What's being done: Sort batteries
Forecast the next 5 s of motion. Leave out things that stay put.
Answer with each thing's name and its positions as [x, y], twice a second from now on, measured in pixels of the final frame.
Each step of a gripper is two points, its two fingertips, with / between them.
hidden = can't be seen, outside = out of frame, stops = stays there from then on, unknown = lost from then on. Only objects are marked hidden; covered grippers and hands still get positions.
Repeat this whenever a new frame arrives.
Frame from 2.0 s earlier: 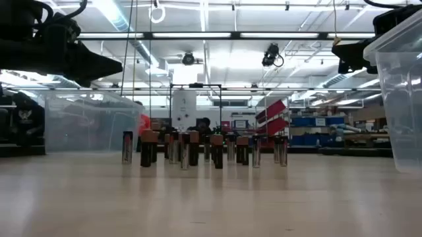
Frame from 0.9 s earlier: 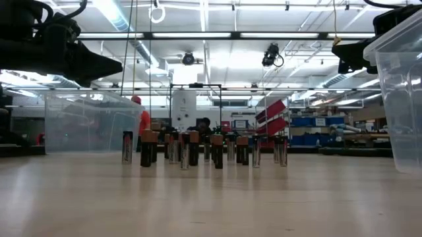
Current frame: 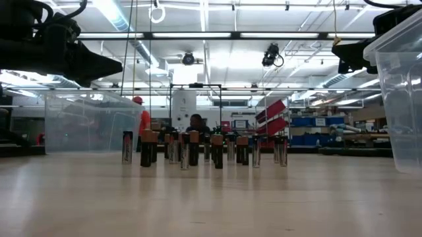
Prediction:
robot's left gripper: [122, 70]/[121, 68] [122, 70]/[121, 68] [122, 70]/[121, 68] [122, 66]/[121, 61] [119, 34]/[118, 27] [117, 26]/[114, 18] [129, 18]/[128, 11] [143, 35]/[143, 31] [143, 38]/[142, 33] [149, 39]/[148, 35] [152, 33]/[151, 28]
robot's right gripper: [333, 49]/[333, 49] [333, 50]/[333, 50] [333, 49]/[333, 49] [334, 44]/[334, 44] [341, 14]/[341, 15] outside outside outside outside outside [249, 31]/[249, 31]

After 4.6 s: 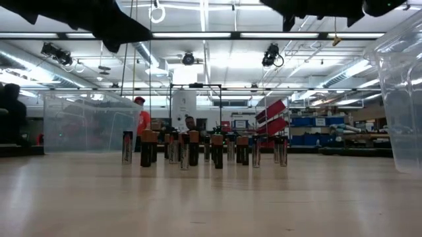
robot's left gripper: [150, 37]/[149, 33] [152, 33]/[151, 27] [153, 25]/[153, 19] [154, 23]/[154, 18] [154, 18]/[154, 11] [153, 27]/[153, 22] [154, 30]/[154, 26] [155, 23]/[155, 18] [156, 9]/[156, 4] [151, 41]/[151, 37] [151, 40]/[151, 36]
robot's right gripper: [258, 1]/[258, 1] [250, 35]/[250, 36] [236, 48]/[236, 48] [232, 45]/[232, 45] [249, 70]/[249, 70] [224, 23]/[224, 23] outside [213, 15]/[213, 15] [218, 36]/[218, 36] [242, 68]/[242, 68] [234, 61]/[234, 61]

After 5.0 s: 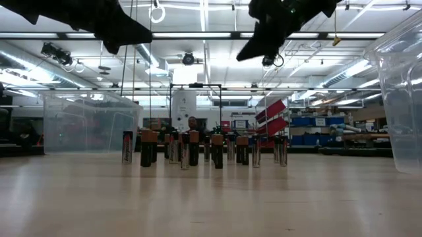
robot's left gripper: [151, 40]/[151, 36] [155, 27]/[155, 22] outside [133, 1]/outside [132, 16]/[131, 10] [132, 18]/[130, 12] [132, 18]/[130, 12] [132, 18]/[130, 12] [132, 18]/[130, 12] [131, 19]/[130, 14] [130, 21]/[128, 15]
robot's right gripper: [234, 61]/[234, 61] [219, 14]/[219, 14] outside outside [218, 39]/[218, 39] [228, 71]/[228, 71] [205, 29]/[205, 29] outside outside outside outside

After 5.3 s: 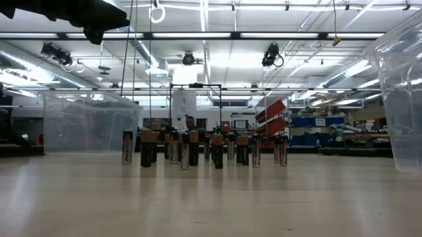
robot's left gripper: [129, 23]/[126, 17] [128, 20]/[126, 14] [127, 11]/[124, 5] [145, 4]/outside [144, 3]/outside [144, 4]/outside [144, 5]/outside [145, 9]/[141, 1] [126, 5]/outside [123, 19]/[118, 11] [123, 21]/[118, 13]
robot's right gripper: outside outside outside outside outside outside outside [215, 12]/[215, 12] [213, 77]/[213, 77] [246, 98]/[246, 98] [260, 106]/[258, 107]

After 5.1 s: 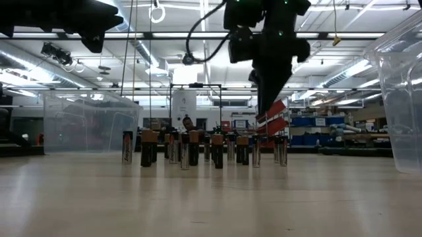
robot's left gripper: [123, 21]/[118, 13] [123, 22]/[119, 15] [123, 23]/[119, 15] [128, 28]/[124, 21] [127, 34]/[123, 27] [127, 34]/[123, 27] [127, 34]/[123, 27] [128, 36]/[124, 31] [128, 37]/[124, 31] [128, 39]/[124, 33] [128, 40]/[123, 35]
robot's right gripper: [264, 112]/[262, 113] [256, 121]/[254, 121] [255, 121]/[252, 121] [251, 120]/[249, 120] [254, 121]/[252, 121] [254, 121]/[253, 122] [257, 129]/[256, 129] [251, 124]/[253, 125] [258, 125]/[260, 127] [270, 127]/[271, 129] [257, 125]/[259, 127]

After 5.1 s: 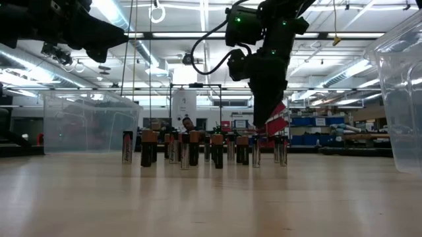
robot's right gripper: [256, 125]/[258, 127] [250, 127]/[252, 129] [250, 127]/[252, 128] [254, 132]/[256, 133] [256, 137]/[259, 137] stops

